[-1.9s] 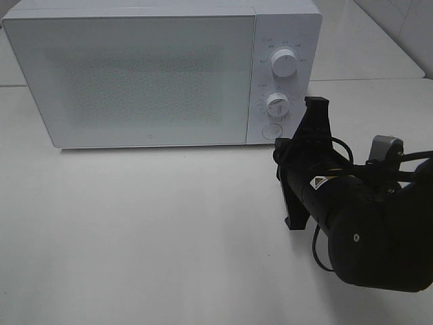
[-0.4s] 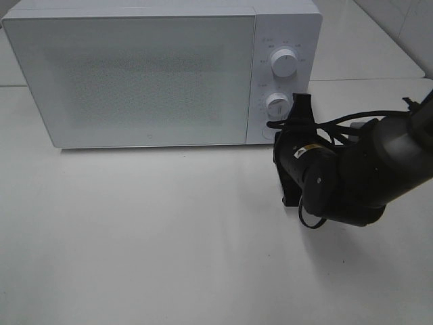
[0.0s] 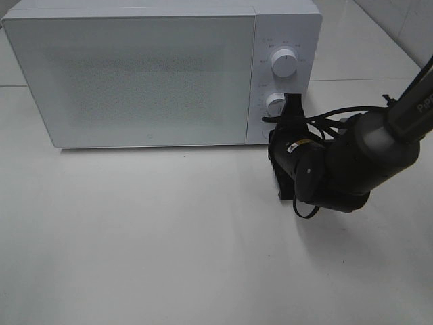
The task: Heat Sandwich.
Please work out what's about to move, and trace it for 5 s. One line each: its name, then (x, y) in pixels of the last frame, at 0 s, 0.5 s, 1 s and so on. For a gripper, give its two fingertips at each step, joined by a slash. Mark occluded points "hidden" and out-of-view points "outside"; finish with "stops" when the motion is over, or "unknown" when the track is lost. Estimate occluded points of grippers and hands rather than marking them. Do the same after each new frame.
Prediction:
white microwave door: (139, 82) (139, 82) (139, 82) (128, 103) (95, 138) (76, 150) stops
black robot gripper: (274, 131)/(273, 136) (272, 130)/(271, 135) (271, 129)/(271, 133) (270, 128)/(270, 132) (270, 127)/(269, 131) (271, 127)/(270, 131) (271, 128)/(270, 132) (282, 134)/(281, 139) (260, 137)/(260, 142) (240, 134)/(238, 140) (264, 128)/(261, 134)

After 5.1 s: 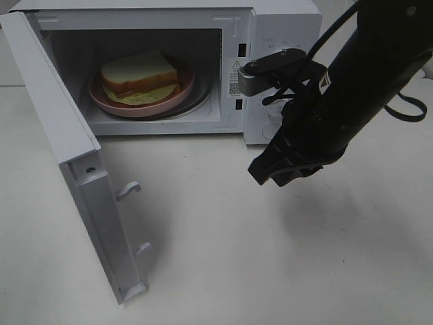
black robot gripper: (268, 127)/(265, 133) (289, 128)/(299, 137) (289, 122)/(304, 138) (274, 111)/(289, 136) (252, 105)/(266, 133) (229, 100)/(242, 130) (206, 93)/(217, 123) (183, 85)/(191, 114) (174, 85)/(180, 113) (165, 85)/(169, 111) (156, 85)/(158, 110)

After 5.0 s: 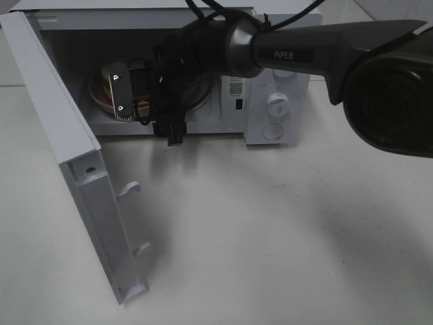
pink plate: (141, 89) (143, 90) (148, 88) (155, 88) (159, 99) (160, 107) (156, 110) (160, 109) (174, 110) (198, 110) (221, 113)
sandwich: (140, 79) (143, 81) (149, 80) (156, 81) (160, 90) (159, 97) (156, 99) (161, 97) (177, 99) (204, 99) (228, 102)
black robot gripper: (156, 85)/(158, 110) (157, 94)/(159, 108) (162, 98)/(162, 105) (172, 100)/(173, 107) (183, 111)/(184, 118) (188, 119)/(190, 126) (190, 122)/(192, 130) (197, 124)/(199, 133) (211, 130)/(214, 139) (236, 138)/(239, 148) (259, 148)/(265, 160)

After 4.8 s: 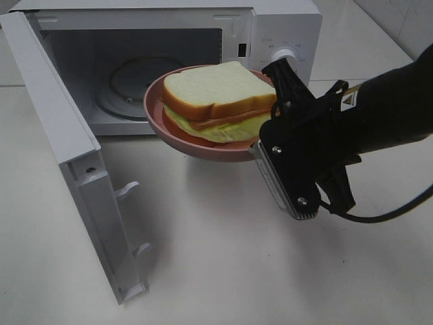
pink plate: (212, 113) (234, 114) (278, 118) (323, 119) (375, 110) (414, 102) (421, 89) (428, 89) hidden hidden hidden
sandwich: (219, 102) (242, 102) (279, 105) (320, 105) (374, 97) (412, 89) (425, 77) hidden hidden hidden hidden
black robot gripper: (251, 145)/(256, 155) (272, 152)/(279, 168) (314, 159)/(323, 177) (357, 162)/(366, 182) (391, 153)/(396, 175) outside outside outside outside outside outside

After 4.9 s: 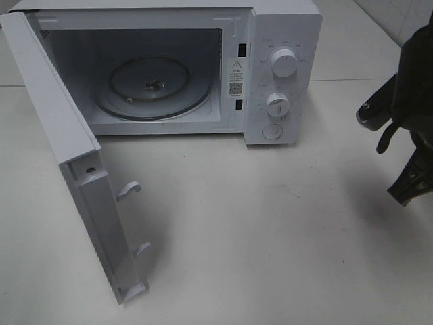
black robot gripper: outside outside (410, 201)/(404, 217) (398, 214)/(389, 231) (396, 218)/(382, 239) (400, 210)/(375, 240) (395, 193)/(366, 230) (409, 173)/(384, 207) (427, 157)/(400, 195) outside outside

